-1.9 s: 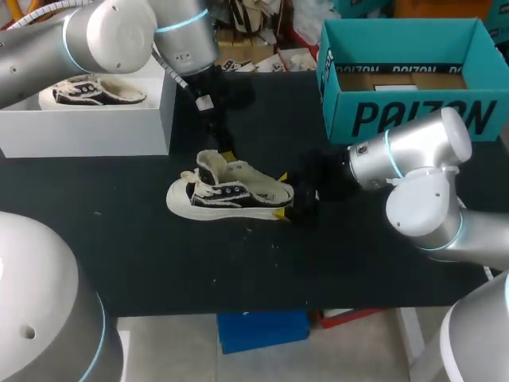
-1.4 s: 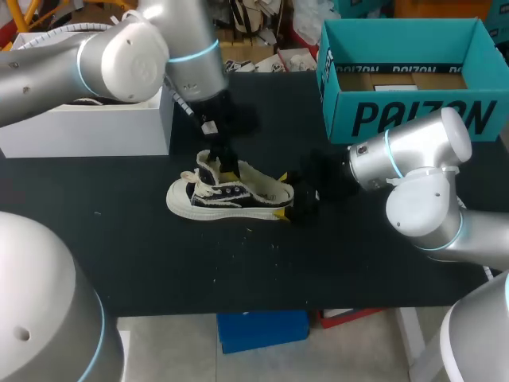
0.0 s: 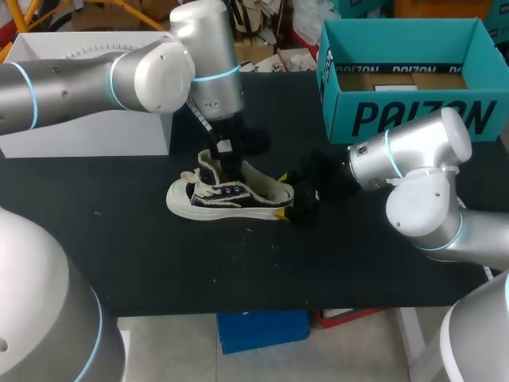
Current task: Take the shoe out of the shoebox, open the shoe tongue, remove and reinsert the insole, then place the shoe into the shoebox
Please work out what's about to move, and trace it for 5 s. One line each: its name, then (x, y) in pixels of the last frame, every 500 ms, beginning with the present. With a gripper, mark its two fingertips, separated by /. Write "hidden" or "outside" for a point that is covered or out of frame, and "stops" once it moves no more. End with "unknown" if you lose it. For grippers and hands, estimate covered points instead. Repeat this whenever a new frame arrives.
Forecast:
robot's left gripper: (243, 202)/(243, 202) (245, 209)/(245, 209) (247, 207)/(247, 207) (246, 210)/(246, 210) (246, 212)/(246, 212) (247, 208)/(246, 214) (245, 206)/(243, 215) (237, 201)/(235, 214) (236, 194)/(236, 205) (237, 190)/(237, 201) (240, 198)/(240, 200)

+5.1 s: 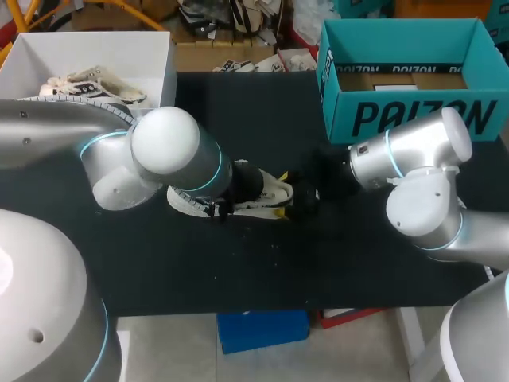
blue and white insole: (233, 197) (234, 196) (235, 190) (239, 192) (239, 193) (239, 193) (241, 192) (242, 182) (246, 163) (251, 143) (254, 138)
robot's left gripper: (240, 198)/(240, 200) (244, 193)/(244, 195) (242, 187)/(242, 188) (249, 191)/(249, 196) (255, 188)/(255, 202) (273, 187)/(272, 199) (276, 189)/(276, 192) (265, 182)/(266, 185) (275, 138)/(274, 141) (257, 113)/(256, 115) (256, 103)/(256, 104)

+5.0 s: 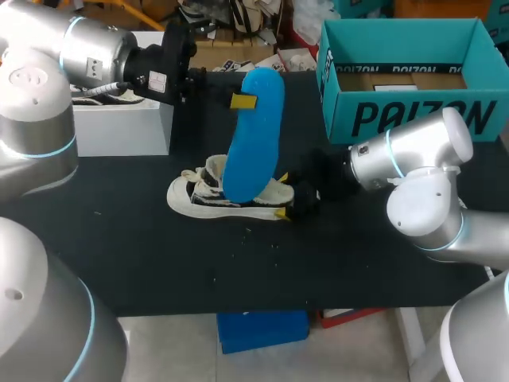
blue and white insole: (254, 138) (266, 93) (265, 88) stops
robot's left gripper: (256, 103)/(256, 104) (258, 49)/(257, 50) (251, 37)/(250, 38) (244, 36)/(243, 37) stops
robot's right gripper: (274, 214)/(276, 189) (274, 214)/(276, 189) (274, 214)/(276, 189) (274, 214)/(276, 189) (278, 215)/(280, 184) (285, 202)/(285, 171) (280, 195)/(279, 165) (274, 194)/(273, 164) (271, 198)/(271, 168) (265, 199)/(265, 168) (269, 199)/(266, 167)

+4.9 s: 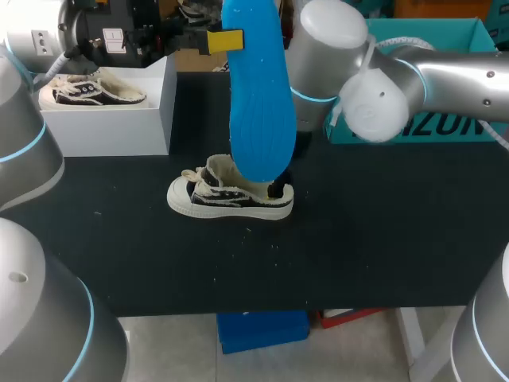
robot's right gripper: (266, 198)/(264, 167) (275, 204)/(273, 171) (280, 210)/(280, 177) (283, 212)/(284, 179) (284, 212)/(285, 180) (288, 196)/(288, 165) (269, 186)/(269, 156) (250, 189)/(251, 163) (245, 190)/(247, 166) (245, 184)/(245, 181) (245, 183)/(245, 182)

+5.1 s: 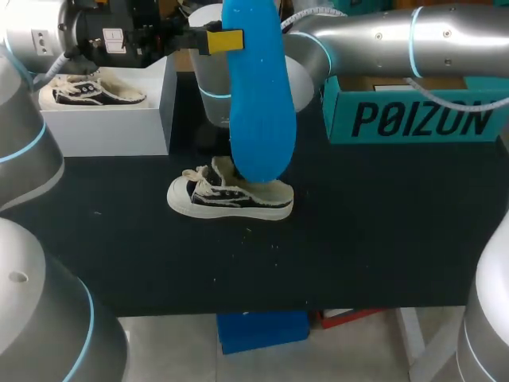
black and white canvas shoe: (231, 193) (241, 158) (255, 154) (256, 154) (257, 160) (260, 168) (264, 174) stops
robot's right gripper: (245, 183)/(245, 182) (260, 149)/(260, 149) (274, 146)/(274, 146) (277, 153)/(277, 153) (274, 164)/(275, 164) (274, 173)/(275, 173) (274, 179)/(289, 179) (268, 150)/(306, 158) (282, 139)/(322, 152) (298, 134)/(333, 155) (302, 121)/(327, 147)

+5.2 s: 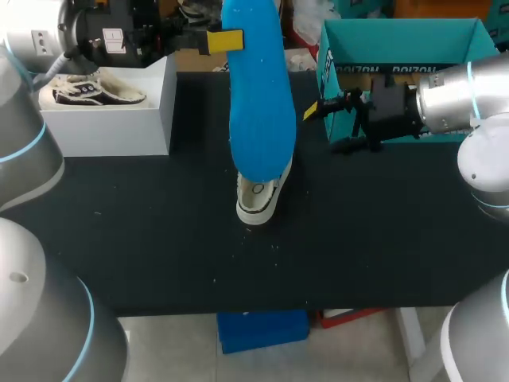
blue and white insole: (261, 89) (261, 89) (261, 90) (253, 88) (243, 145) (223, 198) (226, 220) (229, 228) (236, 227) (241, 218) (252, 197)
robot's left gripper: (243, 36)/(242, 38) (243, 36)/(242, 38) (247, 58)/(246, 61) (243, 70)/(242, 74) (235, 145)/(234, 149) (205, 227)/(204, 230) (204, 258)/(204, 260) (205, 275)/(205, 276) (223, 272)/(223, 273) (232, 260)/(231, 261) (246, 230)/(246, 231)
robot's right gripper: (304, 119)/(323, 146) (313, 119)/(317, 148) (316, 126)/(315, 153) stops

